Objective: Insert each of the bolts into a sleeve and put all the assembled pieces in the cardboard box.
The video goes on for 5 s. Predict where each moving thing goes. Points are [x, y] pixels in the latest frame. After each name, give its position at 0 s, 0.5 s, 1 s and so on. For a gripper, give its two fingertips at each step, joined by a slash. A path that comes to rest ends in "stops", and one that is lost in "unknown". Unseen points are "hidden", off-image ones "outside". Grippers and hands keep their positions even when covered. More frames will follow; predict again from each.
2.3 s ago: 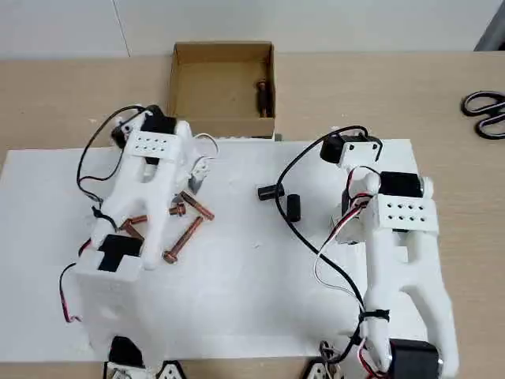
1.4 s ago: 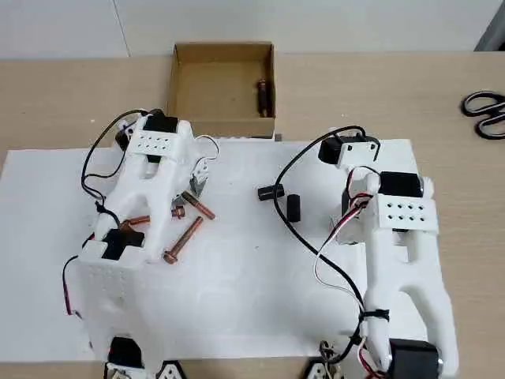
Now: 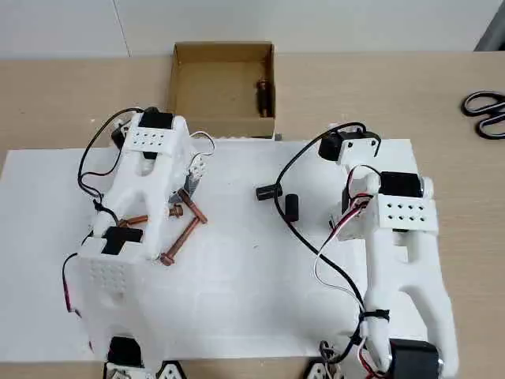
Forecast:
copper bolt: [190, 202] [189, 186] [205, 166] [187, 165] [153, 181] [134, 190] [139, 185] [156, 181] [183, 190] [209, 207] [218, 213]
black sleeve: hidden hidden hidden hidden hidden hidden [294, 216] [264, 225] [251, 234] [246, 237] [242, 241]
left gripper: [174, 201]/[189, 196] [176, 182]/[187, 176] [194, 160]/[206, 155] [178, 158]/[192, 156] [144, 177]/[161, 176] [123, 187]/[142, 185] [122, 181]/[142, 175] [135, 178]/[155, 169] [163, 187]/[182, 178] [191, 201]/[211, 195] [200, 205]/[220, 200]
right gripper: [341, 212]/[355, 212] [342, 215]/[357, 215] [350, 230]/[364, 227] [349, 239]/[363, 234] [338, 237]/[353, 230] [320, 229]/[335, 221] [287, 223]/[302, 213] [258, 233]/[273, 222] [244, 241]/[259, 230] [240, 245]/[255, 233] [237, 249]/[252, 237]

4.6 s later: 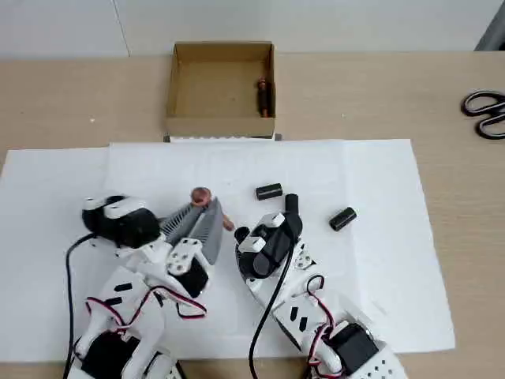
copper bolt: [214, 210] [219, 214] [219, 215] [220, 219] [223, 225] [227, 231] [234, 236] [240, 239] [238, 241] [257, 225] [307, 187]
black sleeve: [245, 238] [241, 242] [242, 242] [239, 237] hidden hidden hidden [237, 236] [234, 238] [254, 223] [304, 189]
left gripper: [196, 204]/[216, 198] [201, 205]/[221, 201] [201, 206]/[221, 201] [202, 209]/[222, 206] [205, 215]/[225, 212] [209, 221]/[229, 219] [215, 226]/[234, 234] [219, 223]/[236, 248] [199, 209]/[213, 228] [166, 204]/[175, 205] [151, 220]/[159, 222]
right gripper: [239, 246]/[254, 234] [236, 250]/[251, 238] [236, 250]/[252, 238] [231, 245]/[246, 232] [228, 243]/[244, 229] [227, 241]/[242, 228] [228, 240]/[243, 226] [229, 242]/[245, 227] [225, 242]/[242, 227] [243, 225]/[262, 214] [292, 187]/[314, 186]

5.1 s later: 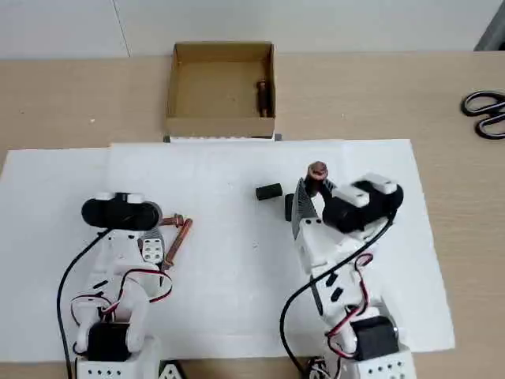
copper bolt: [316, 179] hidden hidden hidden [247, 84] [250, 90] stops
black sleeve: [314, 182] [298, 120] [272, 52] [256, 62] [246, 78] [250, 81] stops
left gripper: [148, 223]/[156, 226] [148, 224]/[156, 226] [148, 224]/[156, 227] [149, 227]/[157, 230] [149, 226]/[157, 228] [149, 225]/[157, 228] [148, 224]/[156, 227] [145, 220]/[153, 222] [139, 213]/[148, 214] stops
right gripper: [301, 179]/[324, 180] [285, 117]/[308, 119] [261, 49]/[281, 52] [246, 63]/[265, 63] [238, 81]/[255, 80] [242, 103]/[263, 98] [251, 140]/[269, 131] [263, 175]/[274, 160] [270, 197]/[272, 175] [270, 203]/[270, 181] [270, 201]/[269, 182]

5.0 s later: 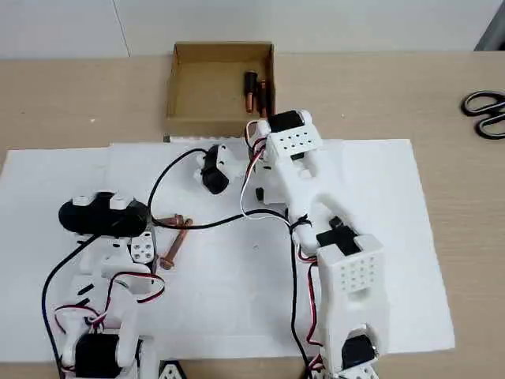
left gripper: [137, 212]/[146, 214] [137, 212]/[146, 214] [125, 200]/[134, 199] [115, 188]/[125, 187] [115, 190]/[129, 190] [130, 204]/[145, 212] [146, 219]/[152, 237] [150, 224]/[153, 245] [155, 219]/[158, 241] [161, 216]/[164, 232] [160, 202]/[163, 215]
right gripper: [270, 201]/[269, 182] [269, 199]/[269, 185] [267, 201]/[268, 186] [307, 182]/[318, 176] [350, 203]/[364, 203] [371, 239]/[385, 240] [374, 264]/[389, 262] [380, 271]/[394, 269] [383, 272]/[398, 270] [389, 273]/[403, 272] [392, 274]/[406, 273]

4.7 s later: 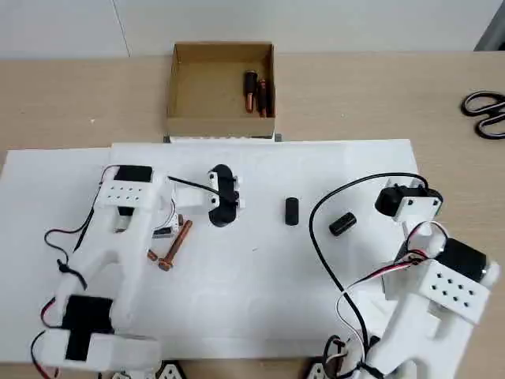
copper bolt: [155, 223] hidden hidden hidden [133, 135] [146, 152] [163, 174] [179, 195] stops
left gripper: [163, 215]/[166, 228] [159, 193]/[162, 206] [154, 171]/[158, 184] [147, 149]/[154, 159] [132, 121]/[148, 124] [135, 134]/[154, 135] [142, 157]/[162, 158] [150, 180]/[170, 182] [159, 181]/[180, 186] [168, 182]/[189, 189] [175, 182]/[194, 190]
right gripper: [392, 274]/[406, 273] [391, 274]/[405, 273] [390, 274]/[404, 273] [380, 271]/[394, 269] [336, 256]/[349, 251] [326, 250]/[340, 244] [326, 246]/[340, 240] [326, 242]/[339, 236] [328, 244]/[342, 238] [331, 245]/[344, 240] [332, 246]/[346, 241]

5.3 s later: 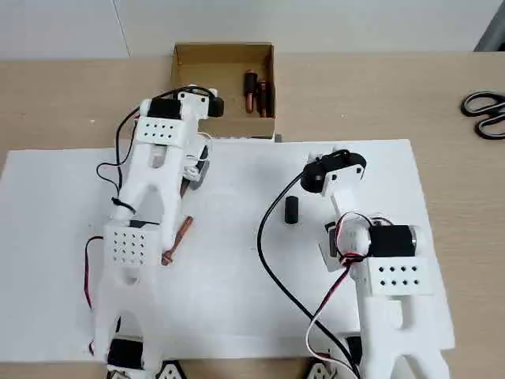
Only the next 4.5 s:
copper bolt: [181, 191] [176, 183] [171, 175] [156, 170] [144, 177] [151, 191] [182, 203] [205, 213] [212, 220] [214, 219]
black sleeve: hidden hidden hidden hidden [290, 211] [262, 219] [238, 230] stops
left gripper: [178, 181]/[193, 187] [174, 169]/[188, 174] [169, 156]/[183, 160] [148, 155]/[170, 158] [132, 166]/[155, 165] [133, 183]/[154, 177] [158, 195]/[179, 187] [182, 202]/[203, 196] [189, 206]/[210, 202] [191, 204]/[211, 198]
right gripper: [332, 246]/[346, 241] [332, 246]/[346, 241] [332, 246]/[346, 241] [308, 231]/[322, 223] [289, 221]/[305, 211] [255, 229]/[272, 217] [232, 240]/[248, 227] [228, 243]/[244, 230] stops

